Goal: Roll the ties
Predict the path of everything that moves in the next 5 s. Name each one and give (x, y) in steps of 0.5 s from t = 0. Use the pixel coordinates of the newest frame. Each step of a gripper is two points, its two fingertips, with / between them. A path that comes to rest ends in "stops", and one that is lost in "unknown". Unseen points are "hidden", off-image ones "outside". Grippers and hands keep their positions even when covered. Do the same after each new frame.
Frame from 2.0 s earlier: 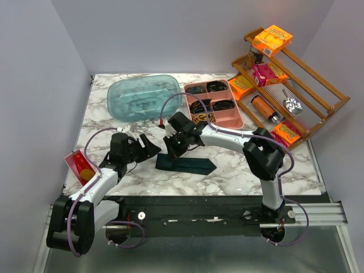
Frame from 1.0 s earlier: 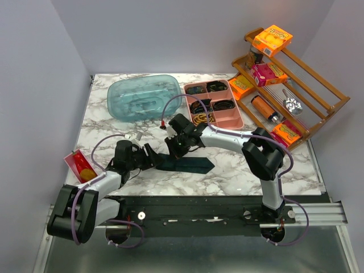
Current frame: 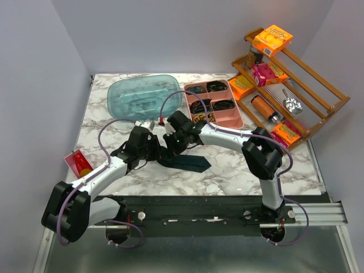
dark green tie: (182, 162) (176, 158) (173, 158) (175, 159) (176, 159) (176, 158) (175, 158) (175, 157) (175, 156) (172, 155) (169, 153)
robot's left gripper: (161, 154)/(165, 153) (155, 150)/(159, 150) (154, 151)/(158, 151) (158, 152)/(162, 153) (163, 154)/(173, 157) (163, 151)/(177, 153) (147, 150)/(161, 147) (155, 155)/(166, 151) (160, 155)/(166, 153) (159, 153)/(165, 151) (154, 150)/(161, 149)
robot's right gripper: (169, 157)/(169, 157) (170, 157)/(170, 157) (179, 152)/(180, 151) (185, 151)/(186, 151) (186, 153)/(186, 153) (183, 152)/(184, 152) (169, 150)/(169, 149) (168, 154)/(168, 154) (168, 154)/(169, 154) (170, 151)/(170, 151) (175, 149)/(175, 149)

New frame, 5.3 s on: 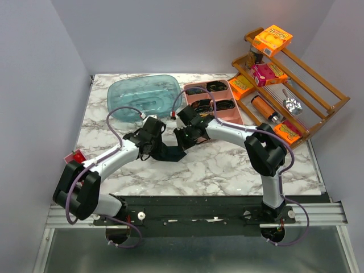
dark green tie: (167, 152) (162, 152) (158, 152) (160, 153) (160, 153) (159, 152) (159, 151) (159, 150) (160, 150) (161, 150) (162, 147)
robot's left gripper: (152, 150)/(159, 149) (143, 150)/(151, 151) (147, 149)/(154, 152) (156, 152)/(165, 156) (157, 146)/(172, 149) (137, 150)/(152, 144) (145, 155)/(156, 149) (150, 152)/(160, 146) (154, 149)/(162, 144) (157, 149)/(161, 146) (159, 145)/(162, 144)
robot's right gripper: (179, 151)/(180, 151) (192, 146)/(192, 146) (195, 151)/(196, 150) (196, 151)/(197, 151) (193, 148)/(193, 148) (166, 143)/(175, 140) (161, 150)/(172, 147) (163, 150)/(170, 148) (162, 150)/(167, 149) (164, 150)/(168, 149) (164, 142)/(174, 139)

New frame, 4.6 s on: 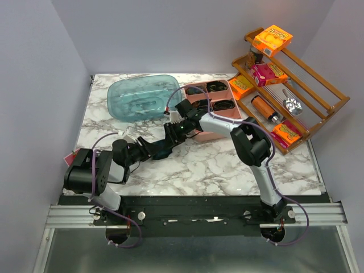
dark green tie: (161, 150) (162, 146) (160, 133) (162, 133) (162, 135) (162, 135) (162, 136) (163, 136) (163, 136) (164, 136) (171, 131)
robot's left gripper: (158, 148)/(161, 146) (159, 143)/(162, 143) (157, 130)/(160, 131) (159, 130)/(162, 132) (161, 132)/(163, 133) (161, 133)/(163, 134) (161, 133)/(163, 134) (161, 133)/(163, 134) (161, 134)/(164, 135) (160, 134)/(164, 136) (150, 125)/(162, 126)
robot's right gripper: (164, 150)/(169, 149) (165, 137)/(175, 134) (174, 124)/(179, 118) (178, 128)/(175, 121) (172, 133)/(170, 128) (172, 139)/(170, 135) (173, 143)/(170, 140) (167, 145)/(166, 143) (166, 144)/(165, 142) (165, 142)/(166, 141) (172, 136)/(173, 135)

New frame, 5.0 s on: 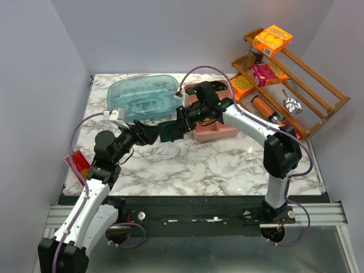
dark green tie: (171, 131) (199, 110) (218, 105) (223, 105) (223, 105) (222, 106) (219, 109) (213, 116) (212, 123) (212, 128) (212, 128)
pink divided organizer tray: (213, 110) (213, 110) (213, 110) (213, 110) (213, 110) (206, 115) (198, 120) (196, 122) (197, 122) (201, 122) (201, 121)
translucent teal lid: (144, 98) (144, 98) (144, 98) (144, 98) (144, 98) (137, 99) (129, 99) stops
robot's left gripper: (149, 125)/(162, 126) (157, 117)/(172, 117) (179, 112)/(191, 115) (195, 120)/(204, 124) (205, 132)/(210, 135) (203, 138)/(205, 140) (187, 145)/(195, 153) (169, 127)/(183, 131) (169, 129)/(180, 129) (176, 119)/(186, 119) (176, 115)/(187, 116)
robot's right gripper: (172, 136)/(174, 135) (198, 117)/(202, 117) (219, 109)/(223, 109) (226, 112)/(231, 112) (227, 110)/(231, 109) (222, 112)/(226, 110) (222, 115)/(226, 112) (214, 124)/(217, 120) (215, 129)/(217, 125) (215, 134)/(217, 129) (216, 133)/(217, 128)

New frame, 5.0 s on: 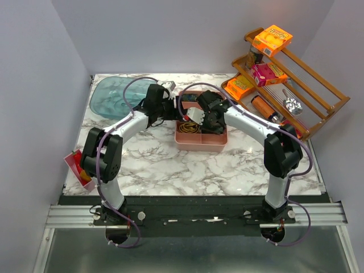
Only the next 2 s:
robot's left gripper: (176, 115)/(187, 116) (174, 117)/(185, 117) (175, 115)/(185, 116) (172, 117)/(183, 118) (158, 112)/(174, 113)
robot's right gripper: (216, 133)/(217, 128) (215, 133)/(216, 128) (209, 138)/(214, 121) (204, 113)/(216, 97) (210, 98)/(231, 92)

